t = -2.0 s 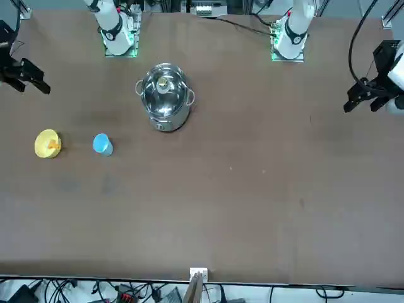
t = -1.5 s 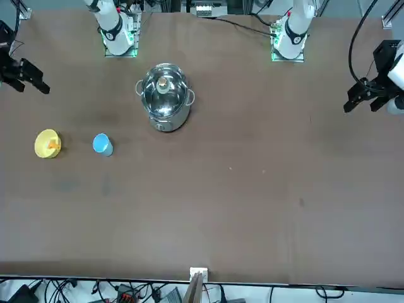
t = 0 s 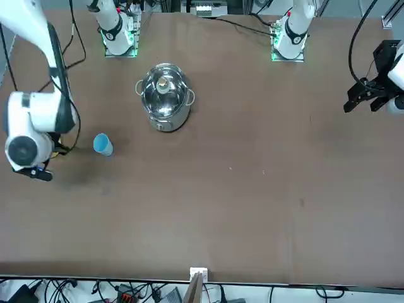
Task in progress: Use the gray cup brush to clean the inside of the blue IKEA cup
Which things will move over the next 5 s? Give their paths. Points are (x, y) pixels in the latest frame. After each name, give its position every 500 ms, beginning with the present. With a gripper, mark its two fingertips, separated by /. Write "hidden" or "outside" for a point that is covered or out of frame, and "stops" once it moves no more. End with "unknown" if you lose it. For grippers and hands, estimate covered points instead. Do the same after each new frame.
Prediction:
left gripper: (66, 151)/(49, 150) (65, 151)/(48, 146) (64, 150)/(49, 144) (64, 150)/(50, 144) (62, 149)/(50, 143) (59, 148)/(50, 143) (56, 147)/(50, 144) (55, 147)/(50, 144) (55, 147)/(50, 144) (52, 147)/(47, 144) (51, 147)/(46, 144)

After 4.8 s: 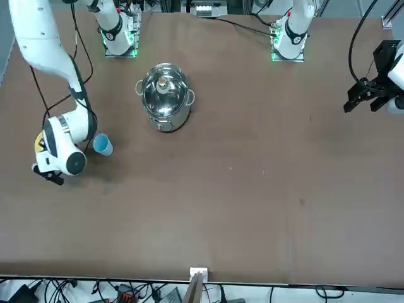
cup brush with orange handle: hidden hidden hidden (77, 145) (92, 142) (101, 139) (101, 136) (99, 137) stops
left gripper: (49, 147)/(44, 144) (52, 147)/(48, 144) (60, 147)/(57, 143) (75, 144)/(73, 140) (88, 141)/(86, 136) (98, 138)/(96, 134) (99, 136)/(98, 131) (98, 137)/(96, 133) (97, 138)/(96, 134) stops

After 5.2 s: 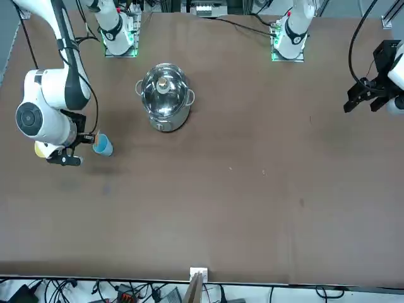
cup brush with orange handle: (97, 139) (102, 146) hidden hidden hidden hidden hidden hidden hidden (101, 144) (98, 144)
left gripper: (96, 141)/(95, 137) (101, 149)/(100, 144) (105, 147)/(104, 142) (104, 145)/(103, 140) (99, 144)/(99, 139) (97, 146)/(96, 141) (100, 149)/(99, 144) (103, 150)/(102, 145) (101, 146)/(101, 141) (98, 146)/(99, 141) (96, 148)/(96, 143)

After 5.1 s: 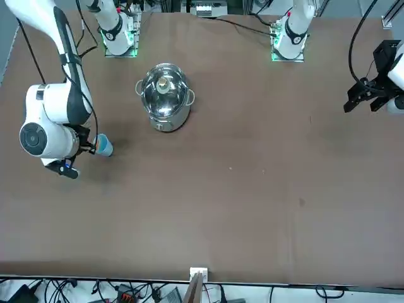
cup brush with orange handle: (98, 145) (102, 148) (104, 146) (103, 141) (98, 141) (96, 146) (98, 151) (81, 144) hidden hidden hidden
left gripper: (95, 149)/(96, 144) (98, 153)/(99, 148) (101, 151)/(102, 146) (100, 147)/(101, 142) (96, 147)/(97, 142) (94, 150)/(95, 145) (95, 156)/(95, 151) (80, 150)/(80, 145) (56, 147)/(55, 142) (51, 147)/(50, 142) (52, 147)/(51, 143)

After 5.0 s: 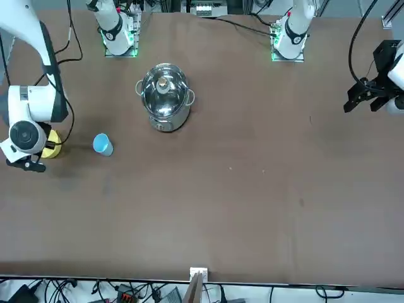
left gripper: (52, 147)/(51, 143) (54, 147)/(53, 142) (54, 146)/(53, 141) (55, 147)/(53, 142) (56, 148)/(52, 143) (59, 151)/(47, 143) (65, 155)/(48, 145) (71, 161)/(50, 151) (67, 157)/(44, 149) (61, 148)/(36, 144) (51, 128)/(24, 126)

